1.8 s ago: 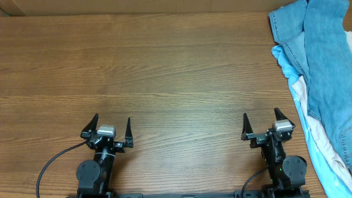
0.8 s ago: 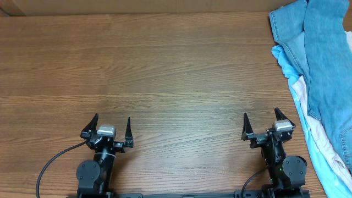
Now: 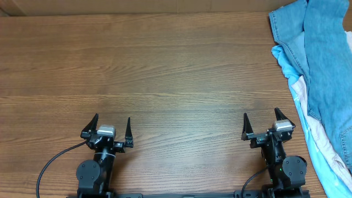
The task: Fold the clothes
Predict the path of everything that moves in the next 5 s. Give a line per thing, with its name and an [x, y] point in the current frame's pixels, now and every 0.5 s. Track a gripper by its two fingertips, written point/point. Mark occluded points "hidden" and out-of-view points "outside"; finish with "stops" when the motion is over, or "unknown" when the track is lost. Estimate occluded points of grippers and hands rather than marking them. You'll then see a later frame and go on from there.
robot's right gripper: [245, 114]/[275, 109] [245, 114]/[275, 109] [246, 114]/[274, 110] [249, 115]/[276, 115] [255, 102]/[284, 106] [310, 95]/[333, 118] outside outside outside outside outside

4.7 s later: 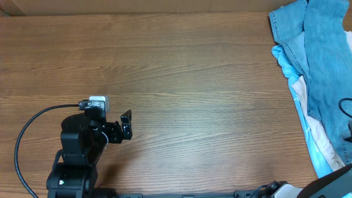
blue denim jeans: [323, 66] [323, 66] [317, 55] [285, 49] [247, 63] [247, 63] [247, 63] [228, 60] [197, 55] [165, 50] [162, 51]
robot's left gripper: [100, 111]/[130, 111] [100, 111]/[130, 111] [100, 111]/[130, 111] [100, 110]/[129, 111] [101, 103]/[129, 104] [147, 70]/[170, 72] [170, 55]/[189, 54] [188, 60]/[188, 60] outside [107, 53]/[107, 53] [86, 55]/[86, 55]
robot's right gripper: outside outside outside [233, 69]/[233, 69] [221, 57]/[240, 56] [285, 72]/[305, 81] [282, 78]/[302, 87] [282, 78]/[302, 87] [282, 78]/[302, 87] [278, 77]/[299, 87] [241, 68]/[257, 72]

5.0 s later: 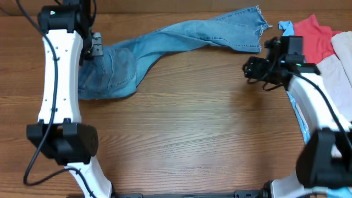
blue denim jeans: [162, 51] [152, 50] [152, 50] [152, 51] [152, 52] [161, 49] [172, 60] [172, 57] [175, 49] [185, 56] [185, 76]
robot's left gripper: [86, 55]/[86, 55] [66, 46]/[66, 46] [65, 46]/[65, 46] [65, 47]/[65, 47] [65, 49]/[66, 49] [50, 2]/[50, 2] [69, 43]/[69, 43] [70, 30]/[70, 30] outside [80, 41]/[80, 41] [87, 80]/[87, 80]
robot's right gripper: [241, 68]/[257, 72] [215, 58]/[229, 60] [216, 51]/[227, 57] [214, 52]/[221, 57] [216, 56]/[216, 56] [277, 9]/[277, 9] [285, 49]/[285, 49] [290, 47]/[290, 47] [291, 38]/[291, 38] [291, 53]/[291, 53] [278, 81]/[278, 81]

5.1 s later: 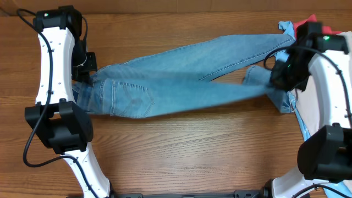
blue denim jeans: [184, 79] [179, 87] [177, 86] [175, 87] [175, 87] [175, 87] [175, 87] [175, 87] [175, 87] [174, 86] [162, 73]
robot's left gripper: [86, 82]/[86, 82] [91, 102]/[91, 102] [101, 93]/[102, 93] [99, 104]/[106, 104] [94, 73]/[107, 71] [102, 114]/[113, 111] [99, 89]/[110, 86] [64, 91]/[77, 83] [71, 96]/[82, 88] [85, 81]/[85, 81] [38, 25]/[48, 19]
robot's right gripper: [273, 90]/[274, 90] [263, 120]/[269, 122] [261, 119]/[271, 123] [260, 118]/[272, 122] stops

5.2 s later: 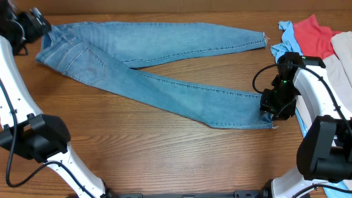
blue denim jeans: [154, 66] [154, 66] [154, 66] [151, 67] [149, 70] [143, 77] [141, 84] [139, 87] [137, 89] stops
robot's left gripper: [26, 41]/[50, 24] [62, 53]/[86, 41] [80, 64]/[102, 53] [90, 64]/[90, 64] [84, 85]/[84, 85] [79, 107]/[79, 107] [60, 111]/[63, 109] [64, 120]/[64, 120] [93, 77]/[93, 77] [52, 118]/[52, 118] [49, 104]/[49, 104]

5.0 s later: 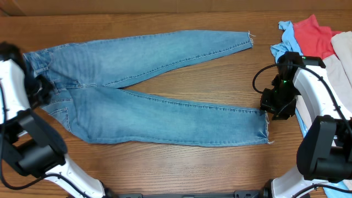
blue denim jeans: [137, 89] [137, 89] [136, 90] [134, 91] [134, 91] [134, 91] [134, 91] [137, 91] [144, 90] [151, 90] [151, 90]
robot's left gripper: [49, 104]/[49, 104] [74, 74]/[75, 74] [40, 124]/[40, 124] [40, 130]/[41, 129] [55, 139]/[55, 139] [59, 144]/[60, 144] [59, 144]/[60, 144] [59, 144]/[60, 144] [60, 139]/[61, 139] [63, 143]/[71, 135] [54, 149]/[63, 137]
robot's right gripper: [261, 115]/[272, 119] [261, 115]/[272, 119] [261, 115]/[272, 119] [259, 113]/[272, 118] [259, 121]/[273, 128] [252, 129]/[264, 136] [262, 127]/[274, 136] [257, 132]/[268, 141] [265, 129]/[265, 129] [290, 112]/[290, 112] [290, 112]/[290, 112]

